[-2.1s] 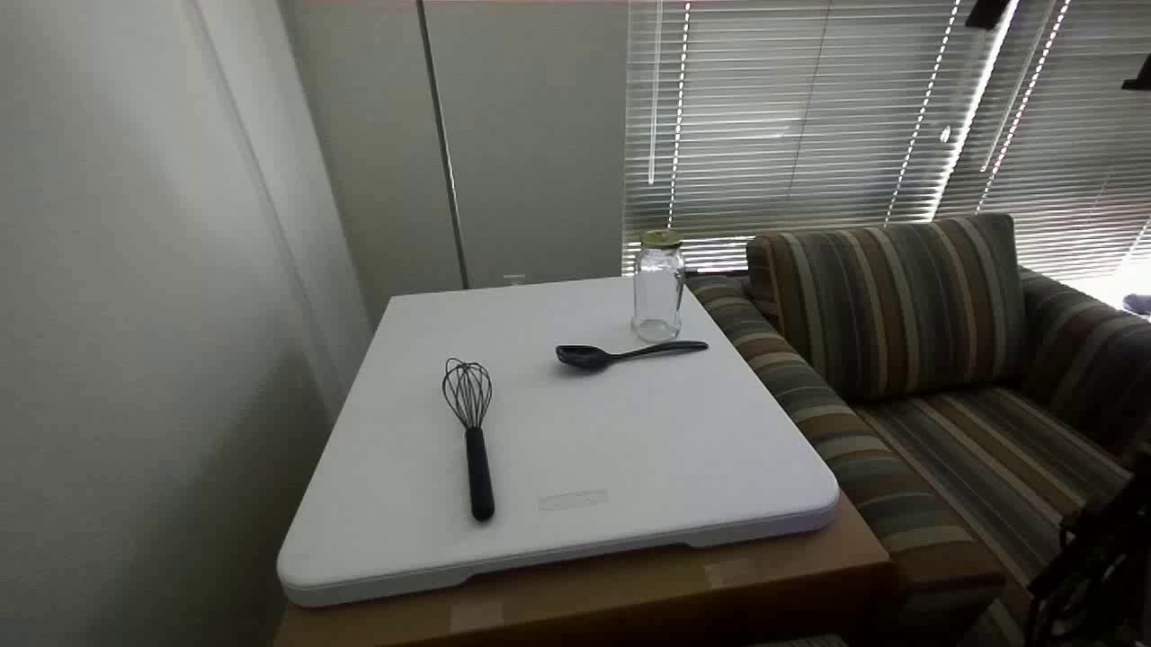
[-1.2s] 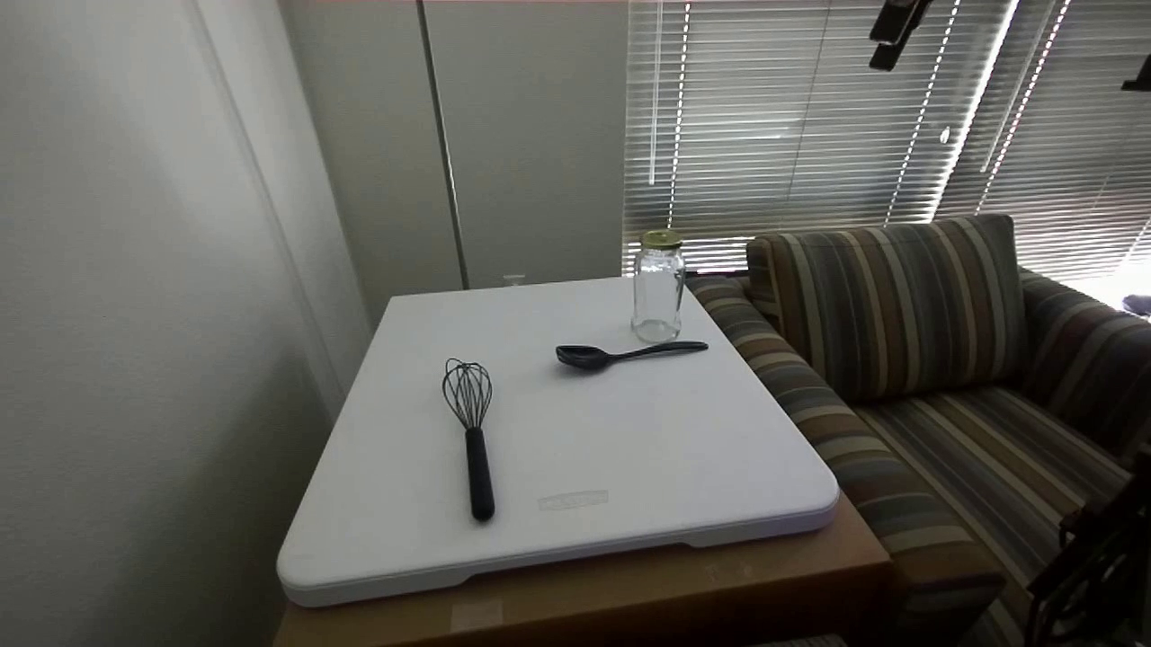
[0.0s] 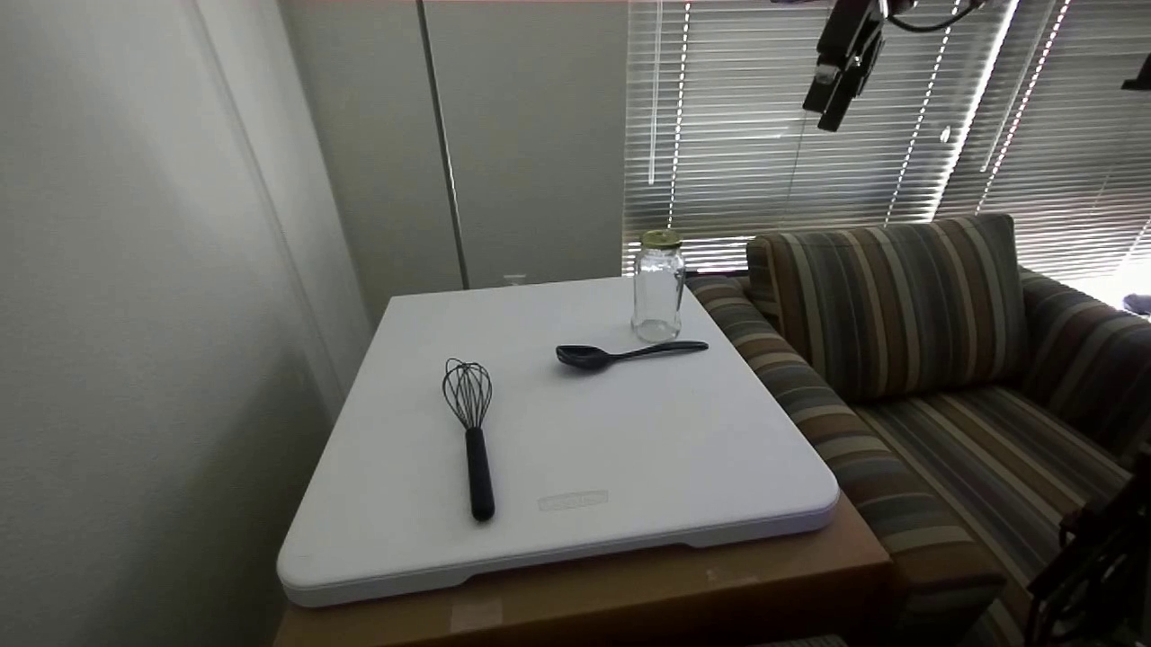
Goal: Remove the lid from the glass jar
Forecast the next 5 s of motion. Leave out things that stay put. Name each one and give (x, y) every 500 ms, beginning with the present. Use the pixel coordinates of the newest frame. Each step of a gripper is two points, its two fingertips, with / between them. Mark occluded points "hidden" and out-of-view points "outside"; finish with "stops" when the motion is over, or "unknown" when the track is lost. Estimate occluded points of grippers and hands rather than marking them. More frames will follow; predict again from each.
gripper: (827, 128)/(815, 112) (764, 144)/(745, 148) (718, 168)/(699, 179) (713, 165)/(695, 175) (717, 176)/(707, 191) (719, 197)/(713, 216) (700, 209)/(689, 227) (678, 208)/(664, 222) (672, 213)/(652, 225) (668, 231)/(647, 243) (666, 227)/(644, 239)

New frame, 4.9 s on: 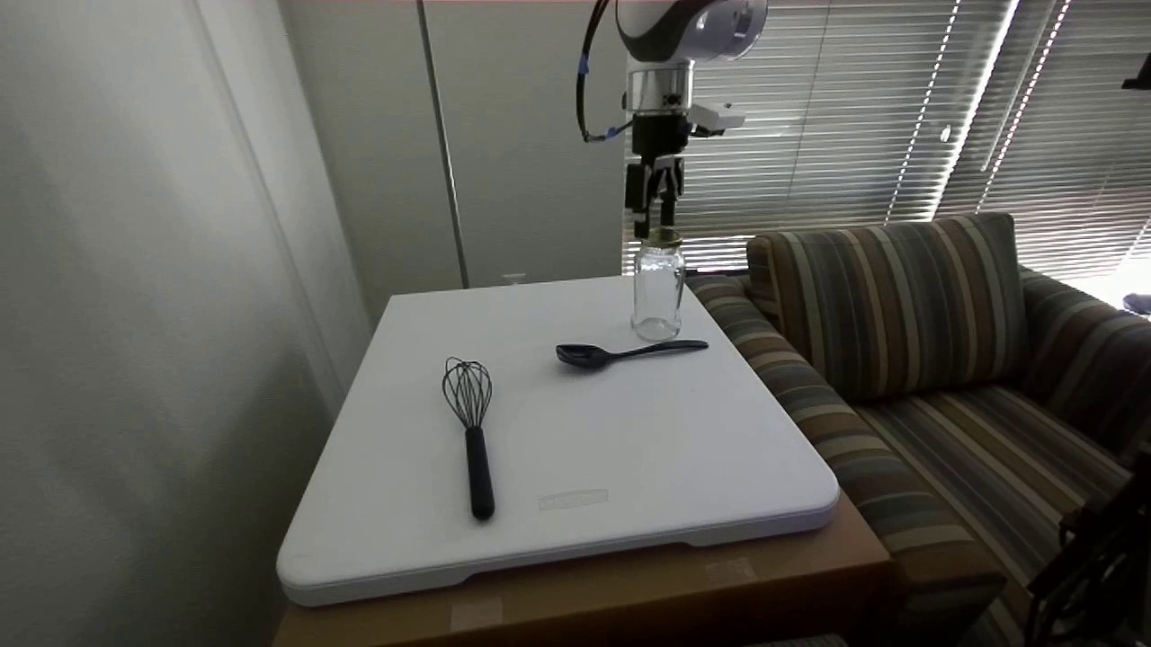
gold jar lid: (660, 239) (660, 239) (660, 239) (659, 232) (659, 224) (636, 217) (605, 233) (586, 287) (566, 340) (556, 391) (555, 424)
gripper: (666, 227)/(644, 239) (670, 228)/(648, 241) (673, 238)/(650, 251) (670, 240)/(652, 250) (669, 232)/(652, 243) (650, 204)/(634, 218) (591, 240)/(583, 256) (579, 310)/(576, 329) (577, 351)/(565, 375) (562, 378)/(540, 405) (569, 419)/(545, 451)

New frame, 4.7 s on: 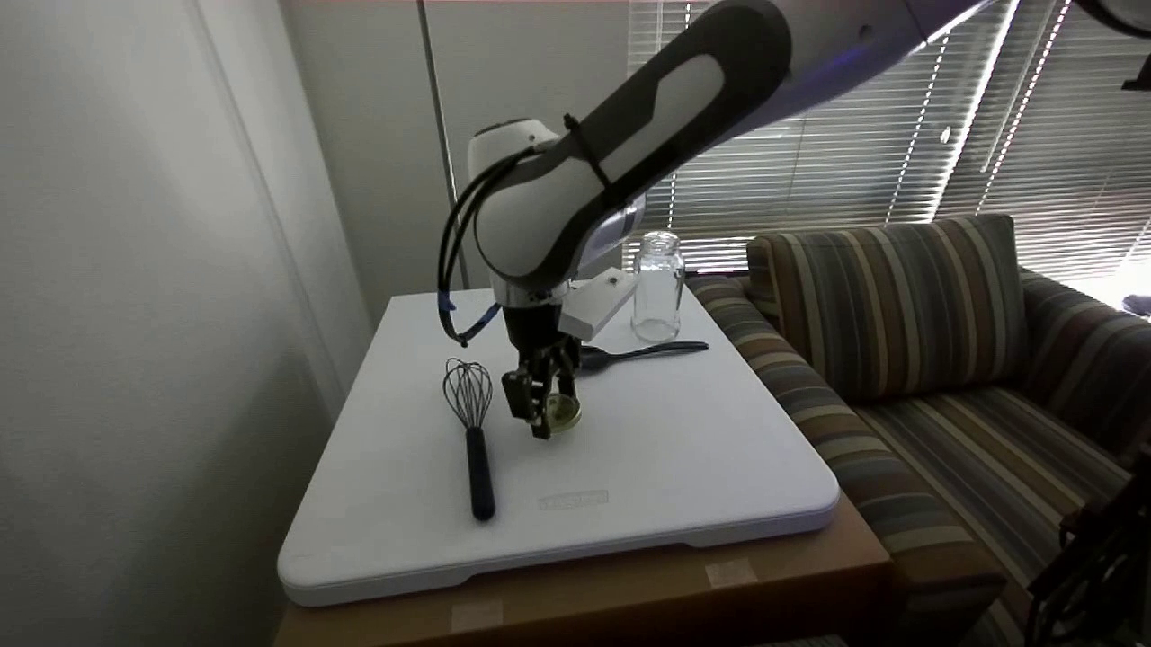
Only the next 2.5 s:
gold jar lid: (556, 413) (554, 433) (549, 451) stops
gripper: (567, 403)/(544, 433) (567, 423)/(542, 456) (567, 437)/(530, 484) (573, 361)/(535, 399) (595, 209)/(559, 234) (599, 154)/(563, 165)

